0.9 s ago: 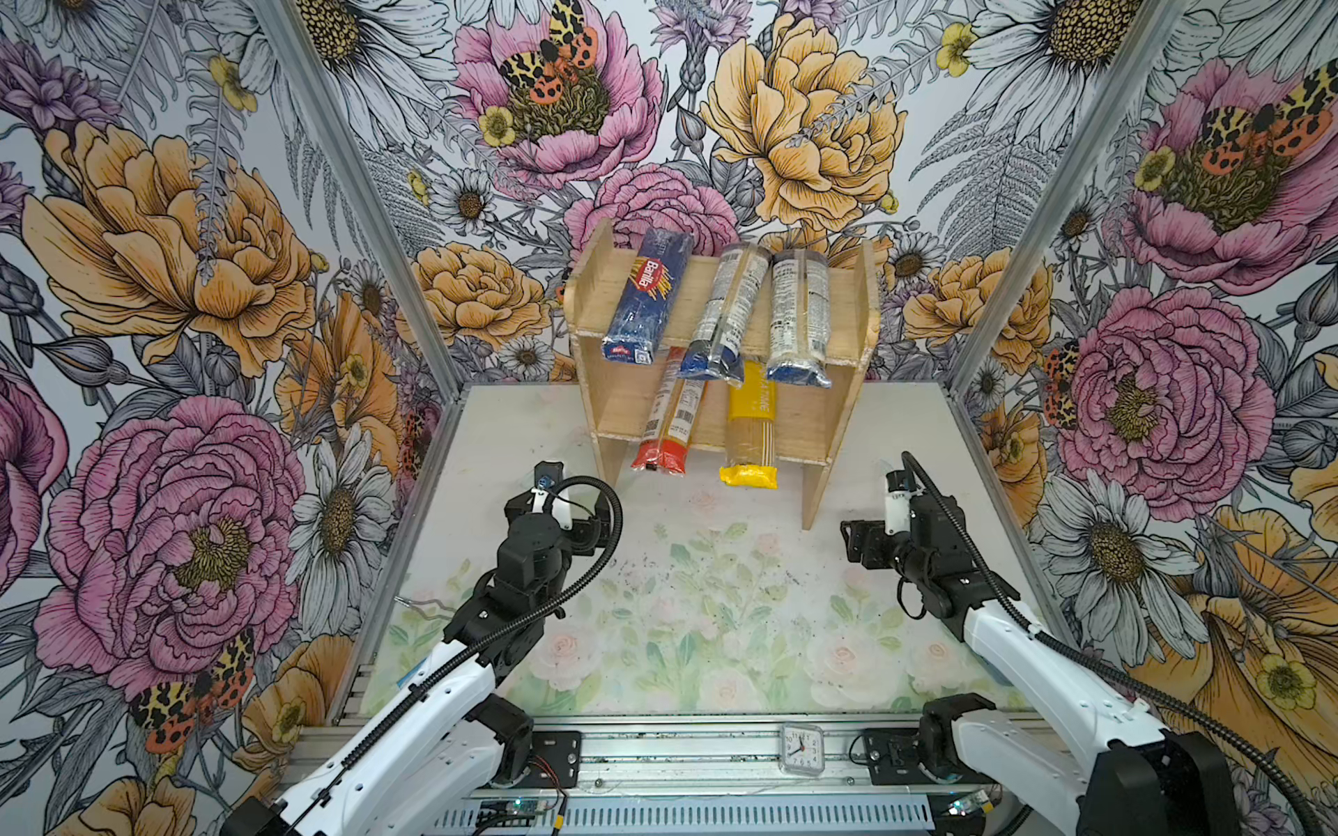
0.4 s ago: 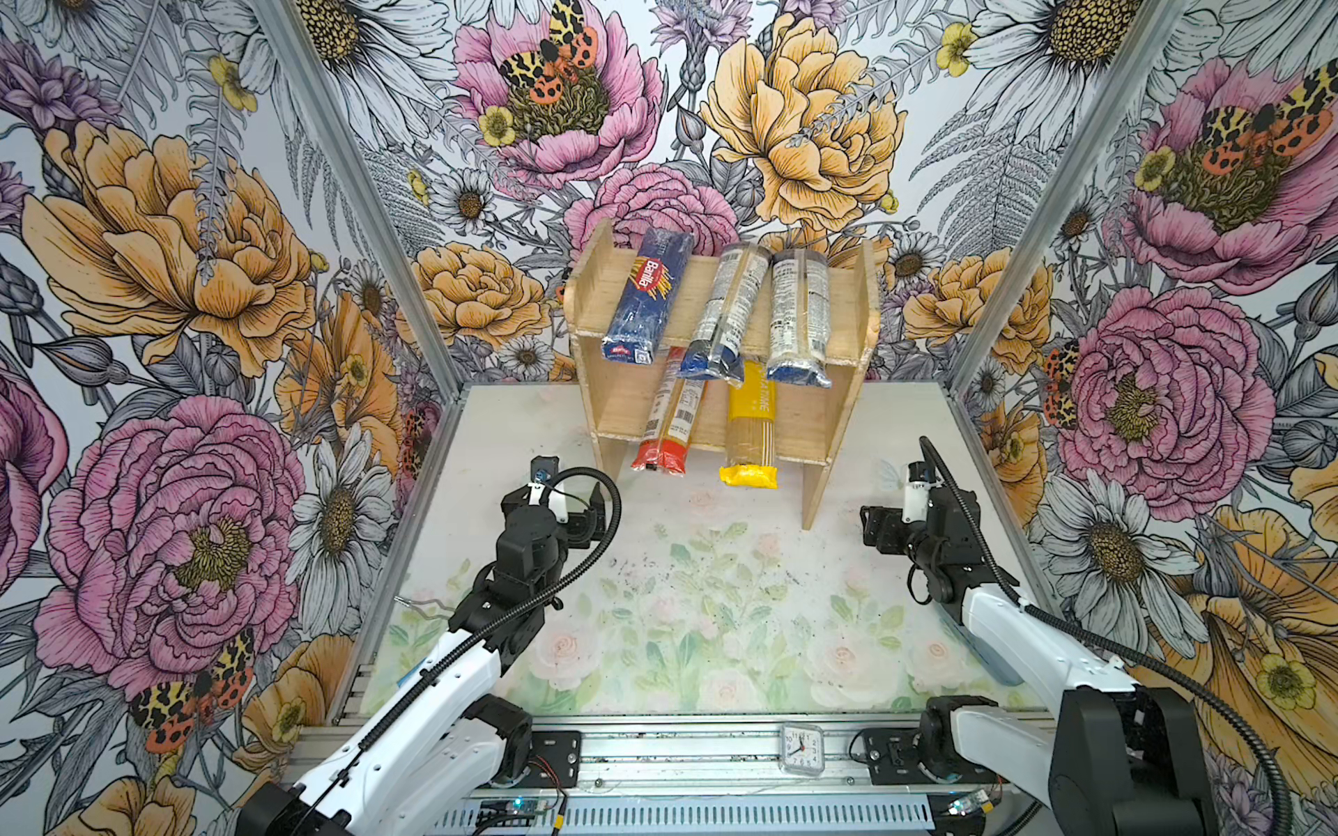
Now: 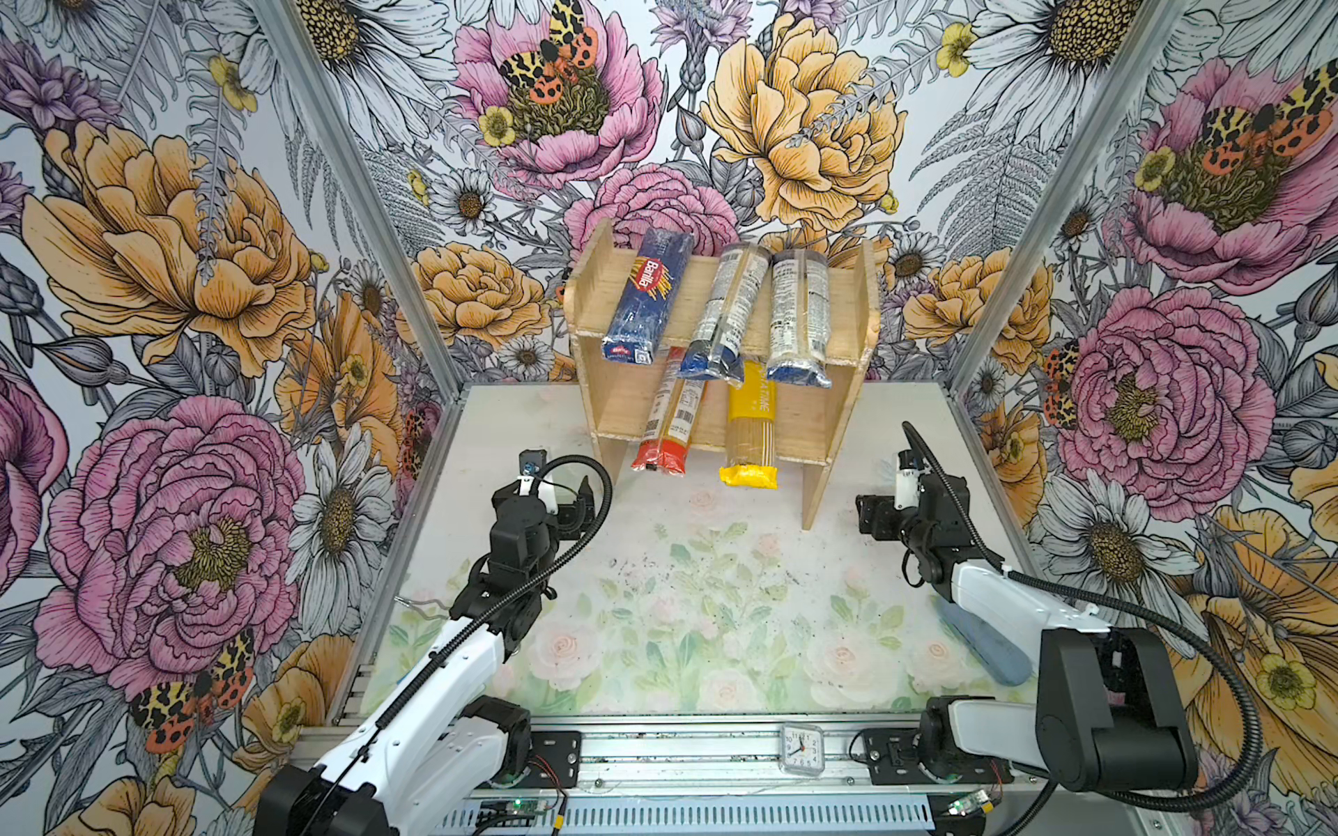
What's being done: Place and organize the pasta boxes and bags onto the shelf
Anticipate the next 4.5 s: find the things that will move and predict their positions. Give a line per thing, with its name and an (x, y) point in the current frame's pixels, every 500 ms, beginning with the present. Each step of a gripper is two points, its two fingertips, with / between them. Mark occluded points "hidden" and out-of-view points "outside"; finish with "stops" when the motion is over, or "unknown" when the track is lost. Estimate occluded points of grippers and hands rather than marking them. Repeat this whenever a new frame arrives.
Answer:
robot's left gripper: (526, 479)/(586, 480) (496, 485)/(555, 479) (485, 492)/(541, 483) (500, 487)/(553, 481) (505, 485)/(558, 480) stops

